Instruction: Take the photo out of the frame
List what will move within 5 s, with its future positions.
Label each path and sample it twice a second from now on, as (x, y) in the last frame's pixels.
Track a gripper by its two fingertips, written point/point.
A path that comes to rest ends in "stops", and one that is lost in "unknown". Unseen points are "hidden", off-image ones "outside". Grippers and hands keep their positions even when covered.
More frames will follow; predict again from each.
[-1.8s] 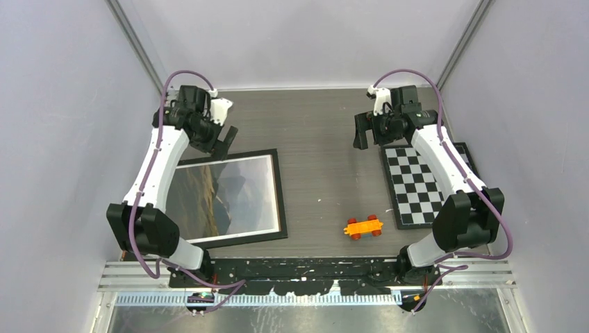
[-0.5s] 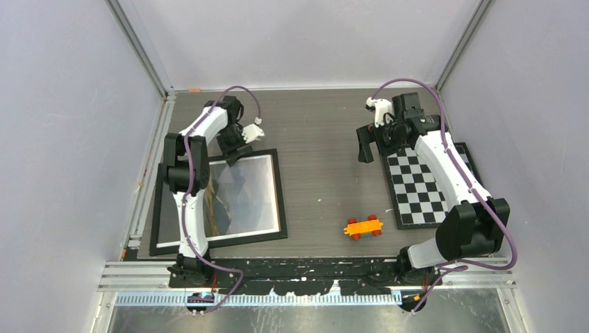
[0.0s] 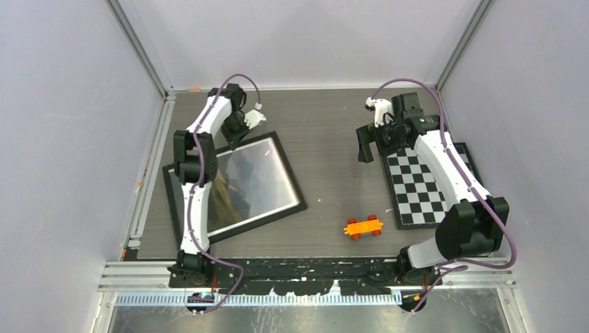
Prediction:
picture frame with landscape photo: (232, 188) (250, 175) (265, 165) (267, 165) (267, 165) (267, 165) (269, 160) (274, 148) (274, 142) (274, 139) (273, 136)
robot's left gripper: (233, 147)/(234, 148) (234, 139)/(237, 140) (225, 145)/(228, 145) (236, 127)/(253, 128) (289, 156)/(303, 161) (305, 166)/(315, 170) (309, 165)/(311, 165) (313, 148)/(317, 148) (314, 135)/(318, 135) (314, 128)/(317, 127) (305, 118)/(319, 113)
robot's right gripper: (360, 159)/(382, 150) (359, 157)/(381, 150) (349, 149)/(370, 146) (351, 143)/(372, 144) (369, 133)/(390, 141) (366, 137)/(385, 147) (361, 146)/(378, 160) (341, 146)/(358, 159) (315, 147)/(330, 158) (304, 143)/(314, 151) (301, 140)/(304, 143)

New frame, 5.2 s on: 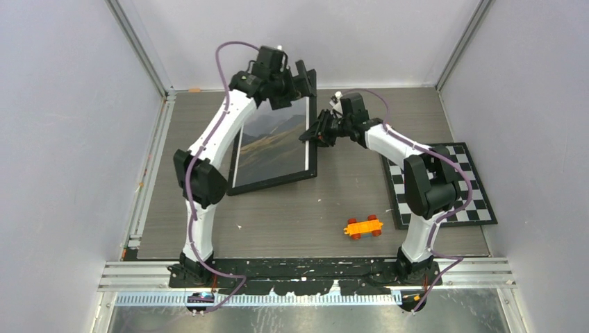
picture frame with landscape photo: (273, 134) (298, 126) (332, 116) (323, 115) (297, 119) (284, 125) (278, 135) (278, 145) (281, 158) (287, 166) (294, 167)
robot's left gripper: (291, 104)/(315, 94) (240, 99)/(263, 86) (220, 119)/(241, 102) (218, 124)/(235, 105) (238, 119)/(250, 97) (250, 120)/(261, 98) (249, 124)/(253, 117) (237, 138)/(240, 133) (234, 156)/(237, 152) (243, 158)/(246, 155) (240, 154)/(254, 145)
robot's right gripper: (302, 138)/(305, 141) (319, 121)/(325, 123) (344, 102)/(350, 101) (327, 109)/(332, 104) (297, 127)/(301, 122) (289, 136)/(292, 131) (272, 157)/(282, 137) (272, 163)/(286, 139) (314, 134)/(331, 127) (321, 145)/(337, 144) (326, 161)/(342, 162)

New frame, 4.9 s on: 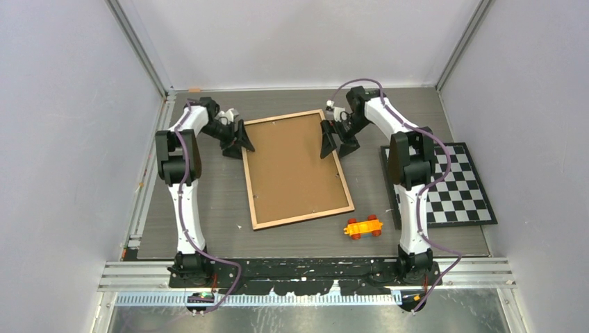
orange-handled screwdriver: hidden hidden hidden hidden (388, 127) (388, 127) (388, 127) (388, 127) (385, 122) (364, 104) (298, 124)
robot's left gripper: (244, 158)/(254, 150) (233, 162)/(250, 153) (241, 159)/(258, 152) (244, 150)/(261, 144) (208, 114)/(231, 115) (208, 105)/(231, 110) (228, 106)/(249, 115) (230, 108)/(250, 116) (224, 99)/(246, 100) (216, 80)/(236, 79) (245, 129)/(258, 127)
robot's right gripper: (322, 157)/(338, 157) (334, 168)/(351, 169) (324, 178)/(341, 179) (324, 181)/(339, 180) (364, 129)/(383, 123) (386, 136)/(403, 128) (387, 138)/(402, 130) (392, 137)/(398, 134) (393, 137)/(393, 137) (369, 103)/(369, 103) (309, 138)/(309, 138)

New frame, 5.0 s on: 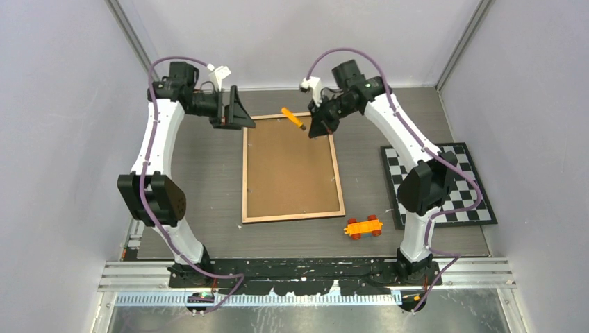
orange-handled screwdriver: (299, 123) (284, 141) (278, 148) (279, 147) (280, 149) (281, 151) (262, 147) (239, 147) (242, 169) (246, 180) (246, 179)
robot's left gripper: (243, 127)/(256, 124) (264, 138)/(273, 136) (273, 140)/(277, 138) (277, 145)/(279, 144) (278, 146)/(281, 144) (277, 149)/(279, 148) (267, 142)/(269, 142) (239, 151)/(241, 153) (242, 161)/(244, 163) (248, 181)/(249, 185) (245, 181)/(246, 185)
robot's right gripper: (311, 134)/(311, 134) (289, 152)/(289, 152) (287, 154)/(287, 154) (287, 154)/(287, 154) (289, 156)/(289, 156) (292, 158)/(292, 158) (294, 150)/(300, 140) (310, 157)/(322, 151) (324, 156)/(338, 152) (330, 160)/(345, 156) (330, 162)/(346, 159)

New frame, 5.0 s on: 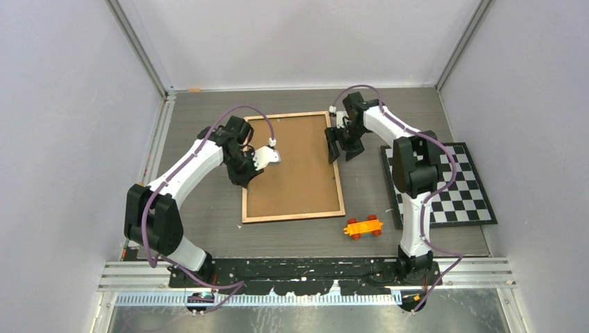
orange-handled screwdriver: (246, 179) (246, 179) (247, 179) (247, 180) (248, 180) (247, 180) (245, 176) (244, 173) (244, 172) (243, 166) (242, 161)
robot's left gripper: (245, 181)/(246, 185) (245, 181)/(245, 185) (246, 181)/(247, 185) (248, 181)/(249, 185) (250, 183)/(251, 187) (248, 181)/(249, 185) (248, 176)/(249, 179) (251, 175)/(251, 178) (252, 173)/(251, 177) (258, 179)/(257, 182) (251, 159)/(252, 162)

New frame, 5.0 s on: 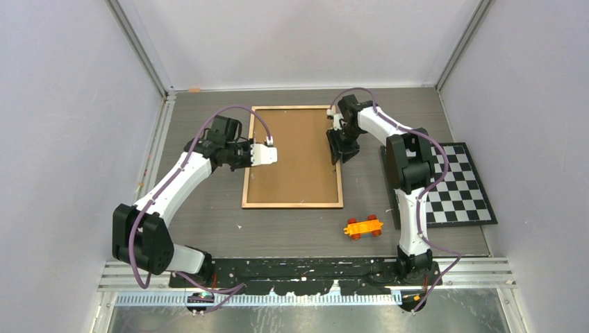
robot's left gripper: (252, 158)/(252, 161) (243, 161)/(246, 163) (241, 160)/(244, 160) (243, 161)/(247, 161) (247, 159)/(250, 159) (256, 162)/(260, 162) (249, 160)/(252, 161) (248, 157)/(252, 157) (246, 160)/(249, 161) stops

